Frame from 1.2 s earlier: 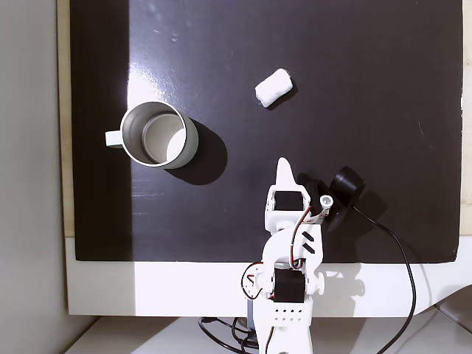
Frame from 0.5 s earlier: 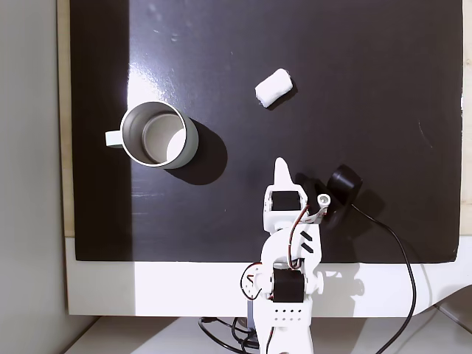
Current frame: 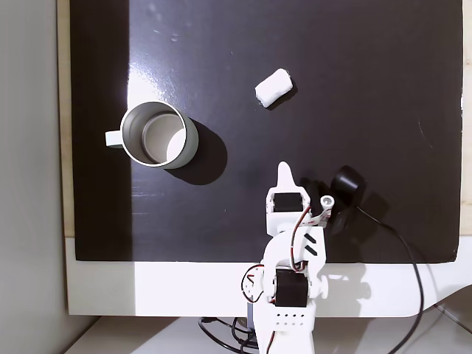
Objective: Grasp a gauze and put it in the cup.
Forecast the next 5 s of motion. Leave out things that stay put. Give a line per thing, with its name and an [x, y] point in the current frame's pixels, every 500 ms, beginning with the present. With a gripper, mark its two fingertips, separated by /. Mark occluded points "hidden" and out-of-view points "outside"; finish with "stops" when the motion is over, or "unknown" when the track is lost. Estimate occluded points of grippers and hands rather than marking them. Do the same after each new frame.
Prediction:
gripper: [284, 163]/[284, 163] [304, 137]/[304, 137] [308, 131]/[301, 113] [295, 109]/[281, 82] [290, 106]/[276, 80] [271, 105]/[256, 82] [270, 104]/[268, 100] [274, 93]/[272, 88] [273, 97]/[269, 92] [204, 121]/[199, 117] [154, 146]/[149, 142]

